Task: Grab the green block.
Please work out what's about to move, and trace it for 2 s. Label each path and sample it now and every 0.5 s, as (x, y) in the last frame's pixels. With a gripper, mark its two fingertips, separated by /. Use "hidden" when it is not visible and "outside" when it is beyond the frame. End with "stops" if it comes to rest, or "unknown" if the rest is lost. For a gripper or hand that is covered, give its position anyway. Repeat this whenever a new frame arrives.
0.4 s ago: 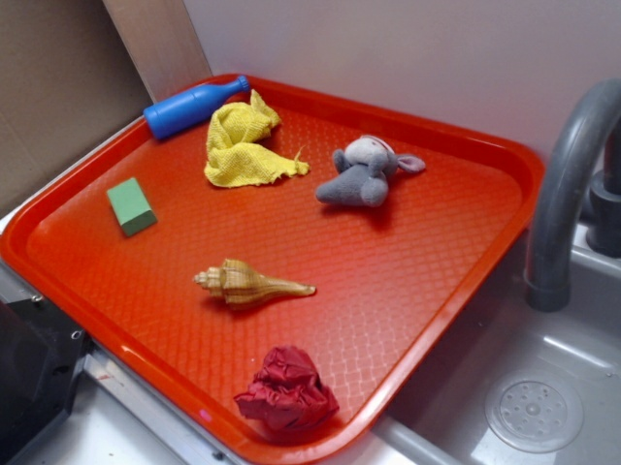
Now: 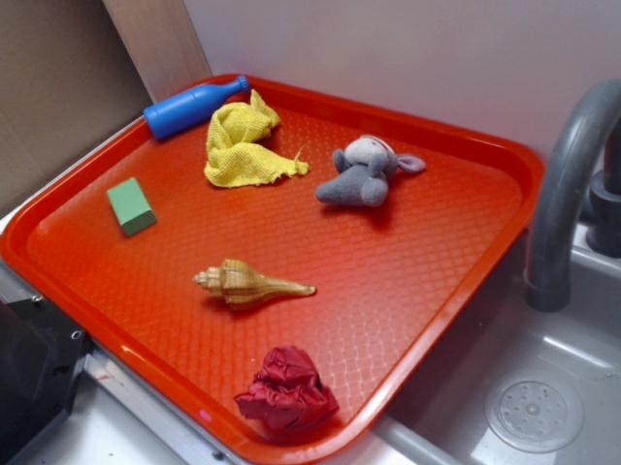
robot's right gripper: outside (4, 21)/(76, 1) (52, 121)/(126, 90) (88, 186)/(155, 163) (113, 204)/(172, 185)

